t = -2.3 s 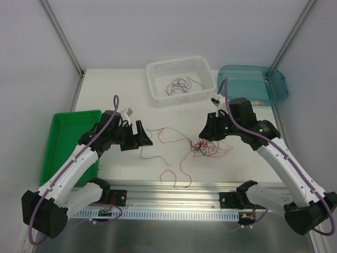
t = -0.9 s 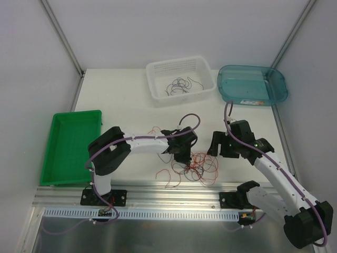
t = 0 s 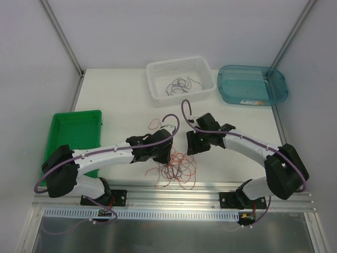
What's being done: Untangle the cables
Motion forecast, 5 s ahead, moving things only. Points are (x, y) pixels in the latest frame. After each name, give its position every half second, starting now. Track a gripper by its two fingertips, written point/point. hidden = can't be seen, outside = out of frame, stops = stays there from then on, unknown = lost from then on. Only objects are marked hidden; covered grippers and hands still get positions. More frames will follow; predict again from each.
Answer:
tangle of red and black wires: (175, 167) (173, 168) (170, 168) (169, 168) (170, 151) (167, 134) (160, 128) (162, 126) (158, 123) (156, 122) (153, 123)
thin red wire: (181, 168) (179, 169) (175, 169) (174, 169) (176, 152) (171, 136) (160, 131) (162, 129) (158, 126) (157, 125) (154, 125)
robot's left gripper: (170, 159)/(170, 159) (166, 161)/(167, 161) (161, 160)/(162, 160) (159, 160)/(160, 160) (151, 152)/(151, 152) (152, 132)/(153, 131) (148, 113)/(148, 113) (157, 110)/(157, 110) (152, 107)/(153, 107) (147, 108)/(147, 107) (146, 109)/(146, 109)
robot's right gripper: (188, 154)/(194, 152) (181, 161)/(187, 158) (183, 163)/(186, 161) (182, 166)/(185, 164) (192, 152)/(192, 152) (219, 121)/(219, 121) (198, 144)/(202, 143) (192, 140)/(199, 137) (179, 151)/(186, 147) (164, 152)/(172, 147) (156, 139)/(165, 135)

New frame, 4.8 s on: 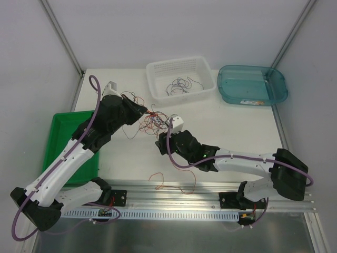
tangle of red and black wires: (154, 122) (152, 124) (150, 133) (149, 147) stops
thin red wire: (154, 125) (154, 126) (177, 129) (216, 134) (220, 132) (231, 111) (239, 92) (239, 85) (244, 87) (250, 88) (253, 89)
robot's left gripper: (146, 109)/(146, 108) (145, 109)/(145, 108) (132, 122)/(133, 121) (129, 138)/(130, 137) (129, 143)/(132, 141) (129, 135)/(145, 130) (127, 136)/(143, 138) (123, 139)/(140, 142) (121, 139)/(138, 141) (120, 140)/(137, 141) (114, 142)/(132, 141)
robot's right gripper: (156, 142)/(165, 138) (160, 136)/(160, 136) (192, 136)/(192, 136) (241, 110)/(241, 110) (255, 102)/(255, 102) (245, 79)/(245, 79) (265, 32)/(265, 32) (261, 51)/(261, 51) (245, 69)/(259, 72) (181, 127)/(192, 125) (167, 173)/(176, 166)

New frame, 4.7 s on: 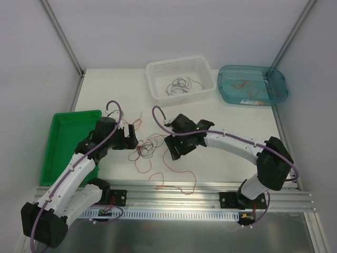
tangle of red and black wires: (147, 149) (147, 149) (147, 149) (148, 147) (148, 146) (148, 147) (148, 148) (154, 144) (160, 140) (167, 146) (173, 162)
robot's left gripper: (120, 141)/(137, 141) (109, 143)/(128, 140) (108, 143)/(127, 139) (108, 143)/(127, 139) (114, 145)/(132, 143) (127, 146)/(138, 141) (141, 151)/(141, 150) (141, 145)/(141, 144) (144, 146)/(144, 146) (148, 142)/(148, 142) (157, 159)/(168, 156)
robot's right gripper: (174, 158)/(183, 152) (161, 178)/(170, 171) (162, 179)/(162, 179) (217, 112)/(217, 112) (210, 133)/(220, 132) (158, 146)/(166, 142) (146, 149)/(151, 148) (175, 139)/(175, 139) (184, 127)/(184, 127) (191, 132)/(191, 132) (183, 149)/(192, 146)

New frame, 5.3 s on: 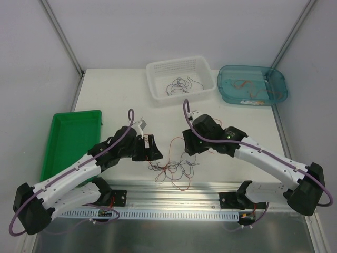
tangle of red and black wires: (174, 167) (175, 168) (177, 167) (178, 165) (177, 161) (175, 158) (174, 154) (173, 150) (171, 149) (170, 147) (167, 148)
robot's left gripper: (150, 156)/(162, 156) (152, 168)/(163, 171) (162, 167)/(163, 167) (167, 163)/(167, 163) (165, 164)/(166, 164) (167, 162)/(168, 162) (165, 161)/(169, 161) (163, 149)/(172, 150) (172, 155)/(173, 155) (168, 153)/(168, 153) (166, 155)/(166, 155)
robot's right gripper: (186, 150)/(195, 146) (178, 164)/(186, 161) (175, 165)/(183, 163) (171, 165)/(178, 164) (172, 160)/(177, 160) (167, 156)/(171, 156) (172, 157)/(172, 157) (173, 150)/(173, 150) (173, 151)/(173, 151) (181, 147)/(181, 147) (174, 152)/(177, 150)

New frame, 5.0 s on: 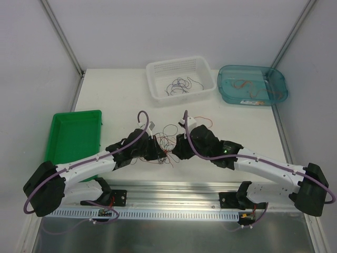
tangle of red and black wires: (167, 148) (165, 149) (166, 148) (169, 146) (167, 150) (165, 152) (164, 152) (165, 153) (166, 156) (167, 158) (168, 159)
robot's left gripper: (166, 155)/(166, 155) (166, 153)/(167, 153) (166, 155)/(166, 155) (169, 149)/(169, 149) (167, 156)/(167, 156) (168, 154)/(169, 155) (167, 155)/(168, 155) (169, 156)/(169, 156) (170, 158)/(171, 158) (160, 149)/(169, 154) (164, 155)/(172, 160)
robot's right gripper: (172, 151)/(176, 149) (166, 159)/(170, 157) (174, 154)/(174, 154) (181, 142)/(181, 142) (179, 145)/(182, 144) (170, 153)/(172, 152) (168, 153)/(171, 152) (168, 153)/(172, 152) (165, 152)/(166, 152) (169, 154)/(169, 154) (170, 151)/(170, 151)

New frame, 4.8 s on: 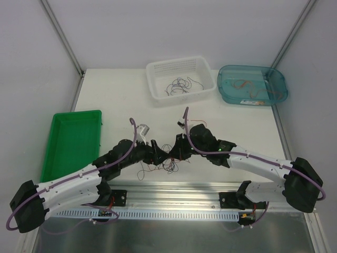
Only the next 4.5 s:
robot's left gripper: (160, 151)/(169, 154) (169, 157)/(175, 163) (174, 157)/(174, 158) (172, 156)/(173, 156) (173, 158)/(173, 158) (172, 158)/(172, 159) (172, 159)/(172, 160) (168, 156)/(168, 156) (166, 157)/(167, 157) (169, 161)/(170, 161)
robot's right gripper: (169, 154)/(169, 154) (170, 149)/(170, 149) (172, 147)/(176, 147) (180, 144)/(185, 141) (174, 154)/(178, 151) (171, 153)/(173, 151) (168, 153)/(168, 153) (177, 147)/(177, 147) (176, 149)/(176, 149) (169, 151)/(172, 149)

